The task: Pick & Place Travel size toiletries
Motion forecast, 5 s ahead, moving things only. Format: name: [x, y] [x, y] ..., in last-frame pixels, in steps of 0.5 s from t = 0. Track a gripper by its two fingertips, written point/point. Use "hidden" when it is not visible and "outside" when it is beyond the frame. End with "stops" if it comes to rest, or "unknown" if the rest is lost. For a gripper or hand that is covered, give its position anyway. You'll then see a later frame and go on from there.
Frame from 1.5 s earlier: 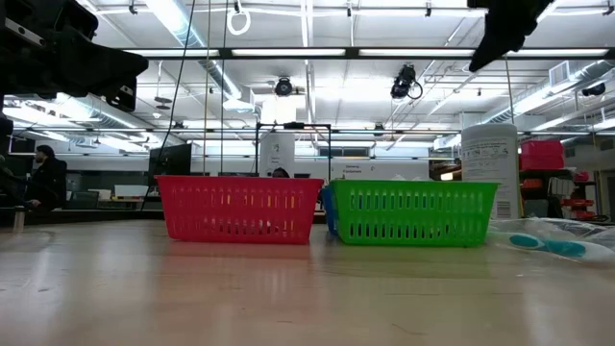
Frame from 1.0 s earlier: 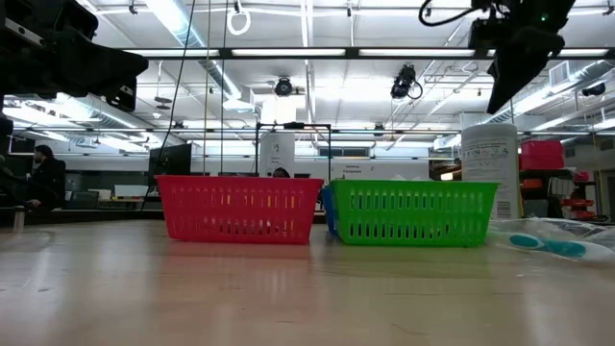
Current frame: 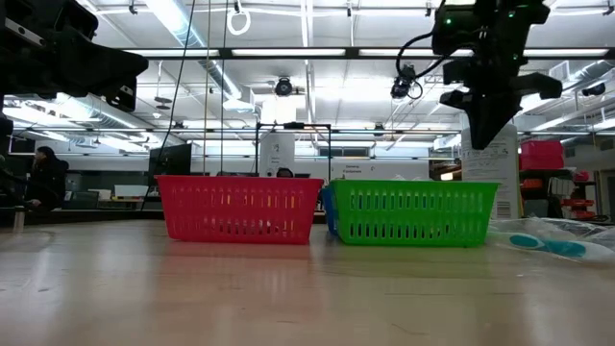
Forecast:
robot's right gripper: [481, 149]/[477, 149] [475, 168]/[462, 168] [478, 184]/[455, 182] [483, 201]/[461, 198] [481, 215]/[457, 211] [479, 225]/[457, 221] [482, 231]/[461, 228] [477, 230]/[465, 229] [478, 230]/[468, 229] [479, 224]/[470, 223] [482, 214]/[473, 213]

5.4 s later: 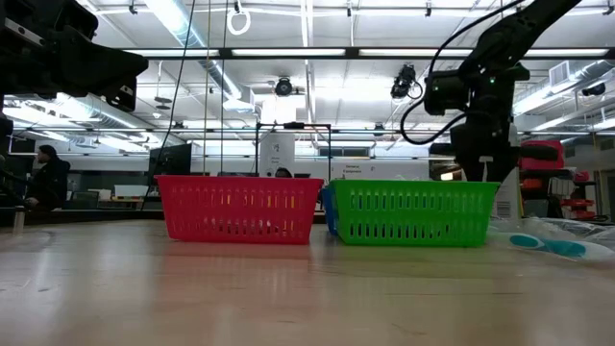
white toothpaste tube: hidden [470, 173] [455, 155] [441, 136] [402, 97] [381, 60] [370, 14] [355, 7] [337, 2] [316, 1] [296, 10]
robot's right gripper: [485, 204]/[476, 203] [492, 187]/[483, 186] [490, 175]/[480, 174] [473, 156]/[463, 155] [427, 124]/[420, 124] [404, 90]/[398, 92] [383, 42]/[378, 47] [371, 31]/[365, 37] [344, 19]/[339, 25] [324, 8]/[320, 14] [312, 46]/[308, 52]

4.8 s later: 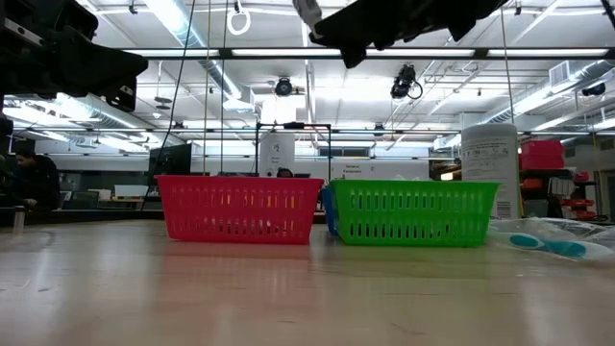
white toothpaste tube: [303, 0] [286, 25] [265, 31] [244, 55] [233, 86] [228, 131] [227, 151] [228, 193] [229, 222] stops
robot's right gripper: [317, 27]/[312, 33] [310, 70]/[304, 75] [294, 67]/[289, 73] [277, 85]/[274, 92] [269, 107]/[268, 112] [269, 164]/[268, 167] [270, 178]/[268, 180] [271, 178]/[269, 181] [277, 181]/[274, 186] [270, 176]/[268, 180] [268, 160]/[267, 162]

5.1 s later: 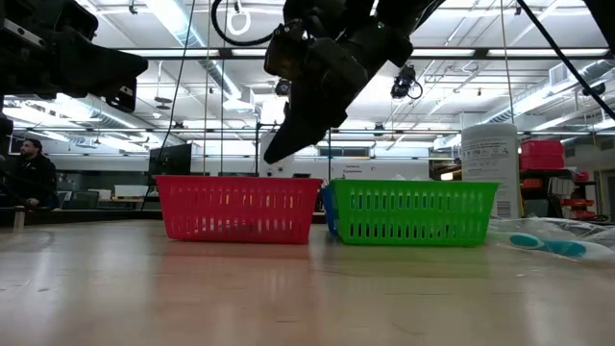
robot's right gripper: [268, 156]/[268, 158] [269, 121]/[268, 123] [277, 86]/[276, 87] [320, 92]/[320, 92] [376, 97]/[376, 97] [418, 101]/[418, 101] [448, 100]/[448, 100] [489, 68]/[489, 68] [521, 84]/[521, 84] [537, 97]/[537, 97] [556, 123]/[542, 121]

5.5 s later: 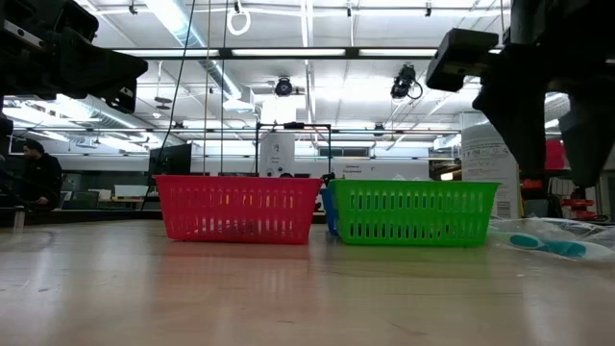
blue toothbrush in clear wrapper: [552, 242] [552, 242] [552, 242] [552, 242] [553, 243] [554, 243] [556, 241] [569, 211] [570, 185] [569, 148] [558, 115]
robot's right gripper: [585, 186]/[540, 179] [589, 203]/[526, 193] [588, 256]/[533, 252] [583, 260]/[547, 258] [574, 260]/[556, 259] [574, 260]/[565, 259] [576, 259]/[567, 258] [603, 225]/[594, 225] [603, 196]/[593, 196] [609, 158]/[600, 158] [569, 115]/[560, 115]

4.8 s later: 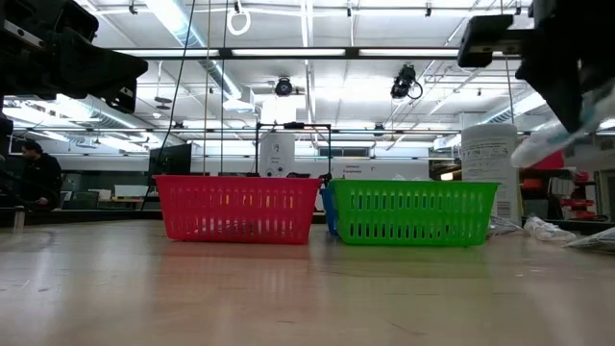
blue toothbrush in clear wrapper: [565, 127] [548, 96] [501, 86] [455, 71] [424, 65] [407, 96] [395, 127] [390, 149] [389, 165] [389, 173] [387, 178]
robot's right gripper: [591, 132]/[582, 132] [550, 112]/[542, 112] [503, 102]/[496, 102] [440, 55]/[435, 55] [411, 46]/[407, 47] [392, 81]/[389, 82] [376, 123]/[374, 122] [372, 147]/[370, 146] [374, 174]/[371, 171] [370, 167]/[368, 164] [368, 180]/[365, 178]

